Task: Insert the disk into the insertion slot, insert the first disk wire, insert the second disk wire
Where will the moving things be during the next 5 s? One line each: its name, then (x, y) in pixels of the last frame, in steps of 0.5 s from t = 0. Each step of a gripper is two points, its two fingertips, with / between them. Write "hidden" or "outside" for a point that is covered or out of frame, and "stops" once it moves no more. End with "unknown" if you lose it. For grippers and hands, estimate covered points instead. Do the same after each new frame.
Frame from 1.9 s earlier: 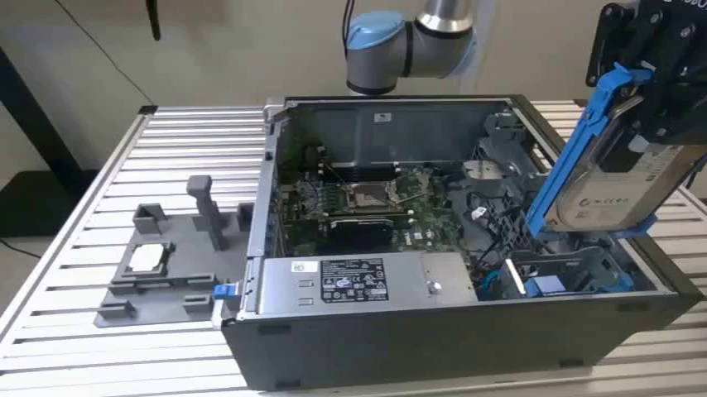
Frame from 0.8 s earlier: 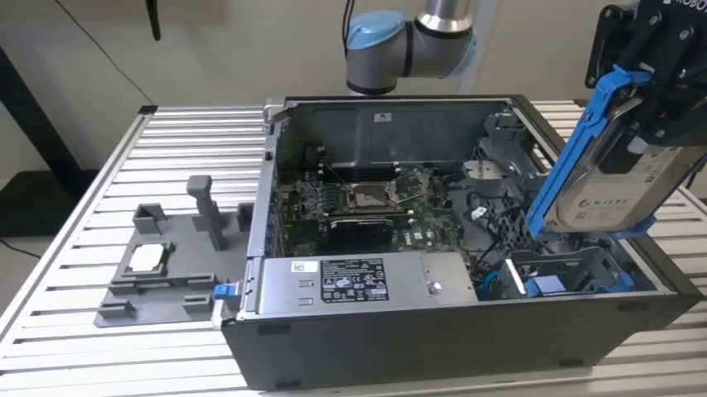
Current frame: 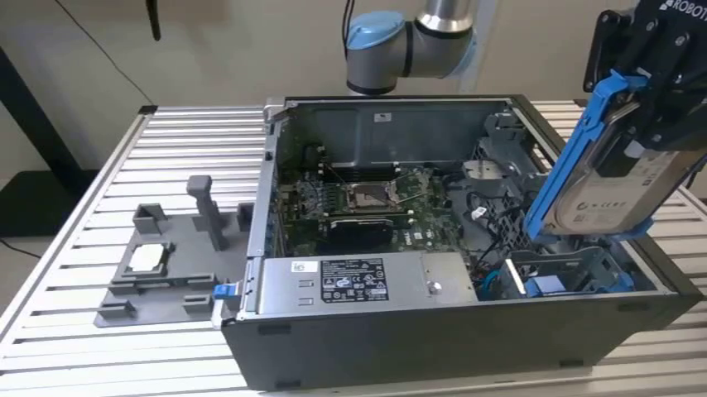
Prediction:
hard disk in blue caddy: (623, 165) (621, 169) (618, 172) (616, 176) (614, 179) (613, 181) (612, 183) (610, 186) (606, 191) (604, 196) (602, 202)
gripper: (591, 155)/(607, 173) (588, 161)/(604, 178) (586, 164)/(601, 182) (584, 168)/(599, 185) (582, 171)/(597, 188) (581, 172)/(596, 190) (580, 174)/(594, 191) (578, 177)/(592, 194) (574, 182)/(588, 200) (574, 187)/(588, 205) (572, 193)/(585, 211)

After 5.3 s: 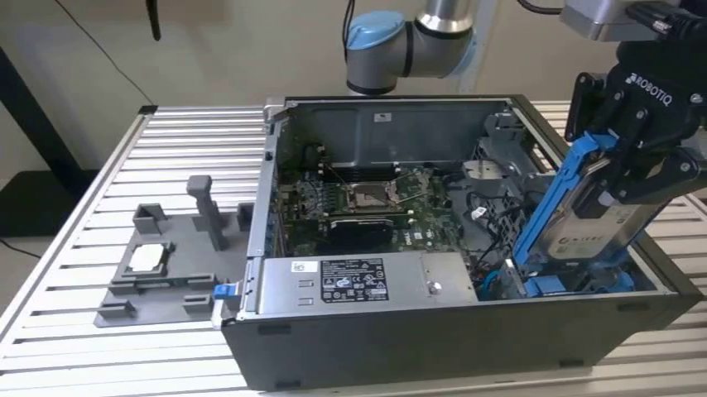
hard disk in blue caddy: (600, 205) (597, 209) (595, 213) (592, 218) (588, 223) (584, 228) (578, 240) (571, 253) (564, 265) (558, 276) (558, 276)
gripper: (571, 197)/(584, 215) (569, 203)/(582, 221) (570, 204)/(582, 222) (566, 208)/(579, 226) (562, 215)/(574, 232) (558, 221)/(570, 238) (556, 225)/(567, 242) (556, 224)/(567, 242) (553, 219)/(571, 248) (555, 215)/(574, 244) (563, 202)/(584, 230)

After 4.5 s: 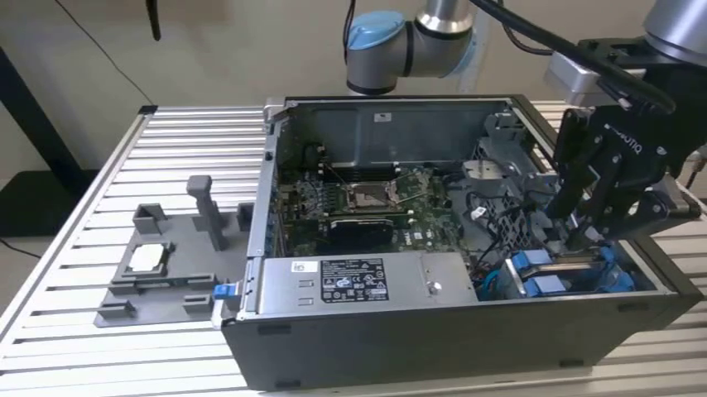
gripper: (555, 215)/(574, 244) (563, 202)/(584, 230) (574, 186)/(596, 214) (579, 178)/(602, 207) (584, 177)/(607, 205) (585, 178)/(609, 205) (586, 179)/(611, 207) (586, 182)/(612, 209) (586, 183)/(613, 210) (585, 184)/(612, 211) (583, 189)/(609, 216)

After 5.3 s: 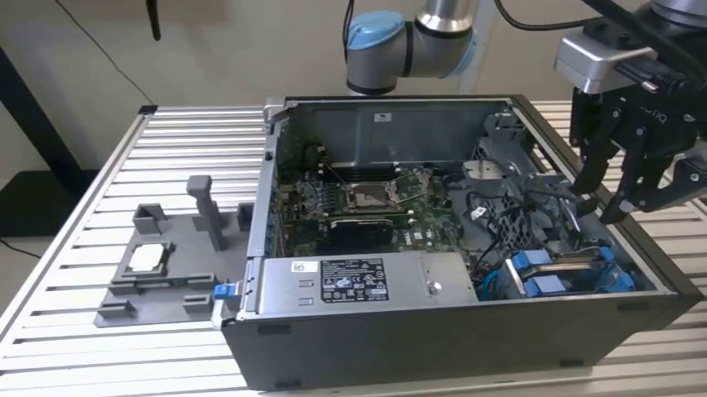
gripper: (582, 192)/(608, 219) (580, 195)/(606, 222) (579, 198)/(604, 224) (577, 198)/(602, 224) (576, 198)/(601, 223) (576, 197)/(597, 219) (580, 201)/(594, 216) (581, 203)/(592, 214) (583, 205)/(589, 212) stops

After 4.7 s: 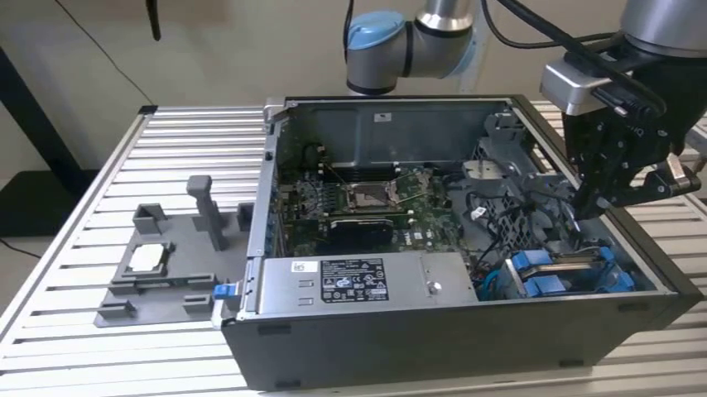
black disk wire with connector: (559, 206) (557, 208) (556, 209) (555, 211) (555, 213) (555, 215) (555, 218) (556, 220) stops
gripper: (581, 207)/(587, 213) (579, 210)/(585, 216) (578, 212)/(583, 219) (578, 215)/(584, 222) (578, 218)/(583, 225) (576, 221)/(582, 228) (576, 224)/(582, 231) (577, 229)/(582, 235) (579, 235)/(585, 242) (585, 239)/(591, 246) (589, 241)/(595, 248)

